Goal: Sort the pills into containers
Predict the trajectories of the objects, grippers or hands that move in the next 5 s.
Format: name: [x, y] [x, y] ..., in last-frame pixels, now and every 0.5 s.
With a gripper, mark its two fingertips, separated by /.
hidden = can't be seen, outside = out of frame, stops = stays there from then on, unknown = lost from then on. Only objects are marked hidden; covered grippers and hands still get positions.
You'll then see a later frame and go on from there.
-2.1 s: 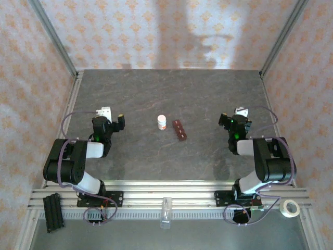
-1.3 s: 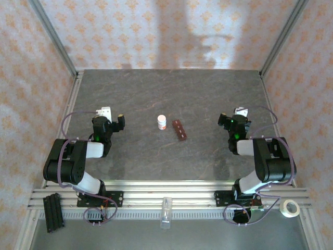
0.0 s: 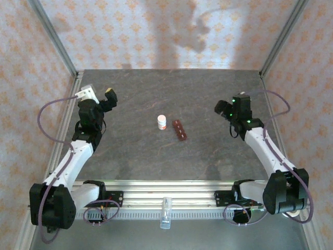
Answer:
dark red pill organizer: [180, 130] [180, 130] [180, 130] [180, 130] [181, 129] [186, 123] [185, 120] [181, 120] stops
robot's left gripper: [90, 97]/[109, 90] [109, 110]/[126, 105] [111, 113]/[129, 108] [113, 113]/[130, 107] [113, 114]/[130, 109] [129, 106]/[145, 101] [158, 108]/[171, 102] [171, 109]/[182, 102] [174, 111]/[185, 104] stops
robot's right gripper: [221, 106]/[235, 114] [186, 126]/[200, 126] [177, 132]/[190, 130] [177, 134]/[188, 132] [180, 134]/[186, 133] [184, 124]/[191, 123] [182, 128]/[188, 127] [178, 127]/[184, 126] stops

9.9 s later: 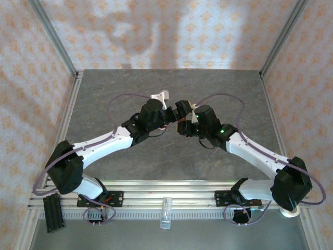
dark red pill organizer: [182, 120] [182, 121] [184, 121] [185, 121] [182, 120] [178, 120] [176, 121] stops
robot's left gripper: [178, 112]/[190, 105] [185, 109]/[195, 101] [175, 104]/[185, 97] [162, 111]/[174, 106] [168, 114]/[178, 109] [169, 114]/[179, 109] [170, 114]/[179, 108] [170, 114]/[180, 108] [174, 113]/[185, 107] [171, 108]/[183, 103] [167, 113]/[179, 107]

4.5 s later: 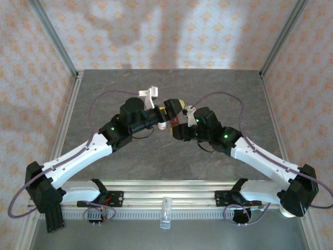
dark red pill organizer: [175, 123] [176, 123] [176, 122] [177, 122] [177, 122] [177, 122] [177, 127] [179, 136] [180, 144] [172, 147] [172, 147]
robot's left gripper: [172, 108]/[183, 103] [167, 113]/[179, 107] [170, 114]/[182, 108] [171, 112]/[183, 106] [172, 112]/[184, 106] [181, 110]/[192, 105] [173, 107]/[186, 100] [143, 105]/[157, 97] [140, 116]/[154, 108] [139, 117]/[154, 110] [140, 118]/[154, 111]
robot's right gripper: [172, 130]/[178, 128] [173, 129]/[179, 127] [173, 129]/[179, 127] [174, 128]/[179, 127] [174, 128]/[179, 127] [175, 128]/[180, 127] [176, 130]/[181, 129] [178, 138]/[183, 137] [179, 151]/[184, 148] [173, 154]/[178, 151] [175, 156]/[187, 147]

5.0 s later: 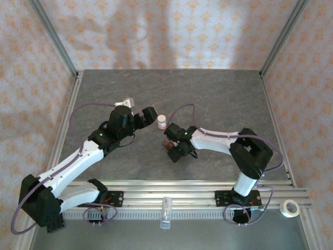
robot's left gripper: [140, 118]/[154, 111] [141, 118]/[156, 111] [142, 117]/[156, 111] [142, 118]/[156, 112] [142, 118]/[157, 112] [142, 119]/[157, 114] [132, 134]/[150, 135] [141, 141]/[158, 148] [149, 141]/[165, 150] [148, 137]/[165, 145] [150, 131]/[167, 139]
robot's right gripper: [175, 156]/[187, 147] [186, 150]/[200, 142] [183, 144]/[198, 139] [177, 143]/[191, 138] [176, 144]/[191, 139] [175, 144]/[189, 141] [176, 143]/[190, 140] [180, 141]/[195, 139] [179, 142]/[194, 141] stops

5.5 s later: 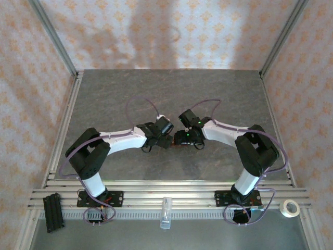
white pill bottle: [162, 122] [162, 122] [162, 122] [162, 122] [164, 115] [166, 108] [169, 101] [171, 101] [168, 106] stops
robot's left gripper: [150, 131]/[166, 139] [148, 120]/[166, 125] [122, 126]/[140, 122] [123, 127]/[139, 122] [124, 129]/[140, 123] [126, 127]/[142, 122] [140, 112]/[156, 119] [152, 106]/[165, 119] [156, 101]/[168, 114] [161, 102]/[170, 112] [162, 104]/[169, 112]
robot's right gripper: [178, 142]/[192, 142] [175, 134]/[190, 134] [163, 116]/[178, 114] [157, 120]/[170, 117] [161, 122]/[167, 120] [165, 114]/[171, 113] [167, 97]/[173, 97] [171, 98]/[176, 98] [169, 104]/[174, 104] [166, 104]/[171, 104] [166, 105]/[171, 106]

